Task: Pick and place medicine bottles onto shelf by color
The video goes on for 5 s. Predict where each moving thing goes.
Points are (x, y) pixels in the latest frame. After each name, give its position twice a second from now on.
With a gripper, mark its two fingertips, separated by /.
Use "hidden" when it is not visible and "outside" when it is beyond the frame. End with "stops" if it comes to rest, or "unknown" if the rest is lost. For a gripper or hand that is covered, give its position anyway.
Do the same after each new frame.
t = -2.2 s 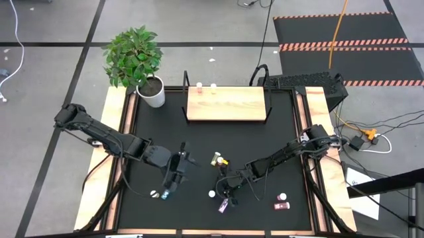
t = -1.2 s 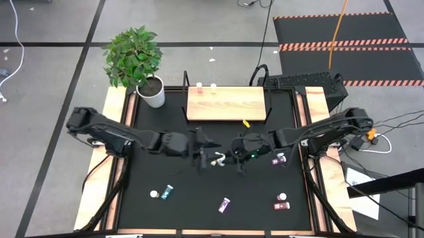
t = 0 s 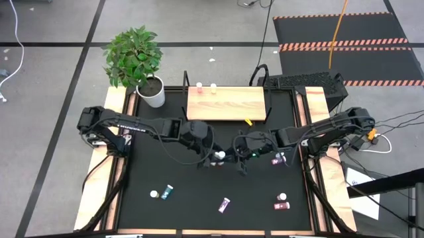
pale blue medicine bottle: (222, 156) (222, 155) (221, 154) (221, 153) (221, 153) (219, 139) (226, 100) (229, 84) (227, 86) stops
left gripper: (219, 161)/(227, 151) (219, 159)/(226, 150) (219, 157)/(225, 151) (218, 156)/(224, 151) (218, 156)/(224, 151) (217, 141)/(222, 136) (224, 103)/(229, 97) (227, 87)/(231, 81) (225, 88)/(230, 83) stops
right gripper: (221, 161)/(221, 155) (221, 160)/(221, 155) (221, 159)/(221, 154) (221, 159)/(221, 153) (220, 161)/(221, 150) (227, 151)/(227, 138) (235, 146)/(236, 134) (250, 128)/(251, 115) (247, 125)/(250, 115) stops

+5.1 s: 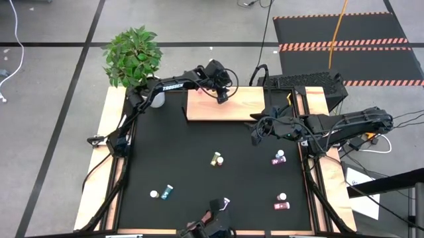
left gripper: (223, 91)/(229, 86) (221, 92)/(231, 84) (215, 93)/(225, 82) (200, 113)/(207, 99) (187, 139)/(193, 126) (182, 135)/(188, 122) (183, 140)/(188, 126) (184, 144)/(188, 131) (186, 148)/(188, 134) (192, 150)/(190, 134) (193, 152)/(191, 137)
right gripper: (244, 124)/(250, 115) (242, 123)/(249, 113) (237, 123)/(243, 112) (228, 141)/(231, 129) (220, 154)/(218, 143) (224, 158)/(222, 146) (229, 166)/(226, 156) (234, 173)/(230, 165) (243, 181)/(237, 174) (265, 189)/(260, 180) (283, 202)/(278, 191)

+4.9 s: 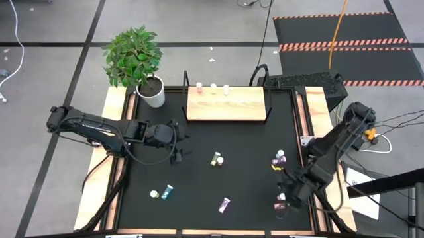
magenta medicine bottle: (282, 197) (282, 197) (280, 194) (271, 186) (249, 169) (222, 160) (221, 159) (220, 158) (220, 158) (220, 157) (220, 148)
left gripper: (193, 152)/(191, 137) (193, 152)/(191, 137) (196, 145)/(192, 130) (201, 138)/(195, 124) (211, 147)/(209, 132) (217, 154)/(218, 138) (220, 159)/(222, 144) (220, 161)/(223, 146) (219, 161)/(222, 147) (219, 161)/(221, 147) (218, 151)/(221, 139)
right gripper: (283, 202)/(278, 190) (283, 203)/(278, 192) (282, 198)/(278, 191) (273, 189)/(270, 183) (249, 172)/(248, 166) (222, 163)/(221, 157) (221, 162)/(221, 156) (220, 162)/(220, 155) (220, 161)/(220, 155) (220, 161)/(220, 155) (219, 153)/(220, 147)

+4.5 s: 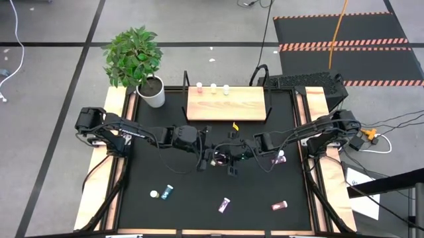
magenta medicine bottle: (220, 157) (220, 148) (220, 139) (219, 130) (220, 135) (221, 141) stops
left gripper: (219, 161)/(221, 147) (218, 151)/(221, 139) (218, 141)/(220, 131) (218, 132)/(219, 123) (218, 139)/(220, 128) (218, 146)/(221, 133) (219, 147)/(222, 136) stops
right gripper: (220, 161)/(220, 155) (219, 153)/(220, 147) (218, 145)/(220, 138) (217, 138)/(221, 130) (219, 142)/(221, 135) (221, 147)/(222, 140) (221, 150)/(223, 143) stops

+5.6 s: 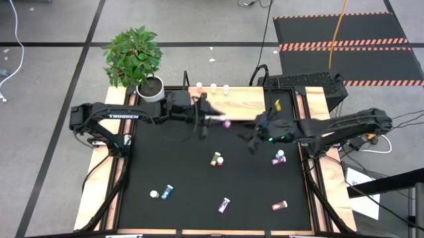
magenta medicine bottle: (225, 121) (242, 95) (242, 92) (241, 90) stops
left gripper: (223, 122)/(225, 115) (244, 99)/(246, 91) (242, 96)/(245, 89) (240, 94)/(244, 87) (238, 91)/(242, 85) (238, 91)/(243, 86) (238, 92)/(243, 86) (237, 92)/(244, 84) (232, 96)/(239, 84) (223, 105)/(228, 92) (207, 121)/(211, 107)
right gripper: (237, 135)/(242, 124) (261, 110)/(266, 100) (259, 108)/(264, 99) (256, 107)/(262, 99) (254, 106)/(260, 98) (251, 104)/(257, 96) (251, 103)/(257, 96) (251, 103)/(257, 96) (248, 107)/(253, 99) (242, 116)/(244, 107) (233, 129)/(234, 119)

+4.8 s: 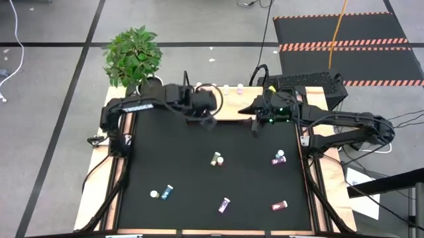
red-brown medicine bottle: (220, 161) (220, 161) (220, 161) (220, 161) (220, 161) (220, 161) (220, 161) (222, 159) (225, 154) (226, 151) (226, 150)
left gripper: (217, 110)/(221, 97) (192, 136)/(196, 122) (167, 162)/(172, 147) (190, 164)/(190, 152) (206, 156)/(204, 144) (208, 155)/(206, 141) (208, 156)/(206, 143) (208, 157)/(207, 143) (217, 156)/(218, 142) (223, 155)/(227, 141) (224, 154)/(228, 143)
right gripper: (238, 122)/(238, 112) (226, 140)/(228, 130) (215, 159)/(217, 148) (226, 170)/(229, 158) (230, 167)/(231, 156) (223, 167)/(224, 156) (219, 167)/(219, 158) (221, 163)/(221, 157) (224, 158)/(224, 152) (225, 155)/(225, 149) (224, 154)/(225, 149)

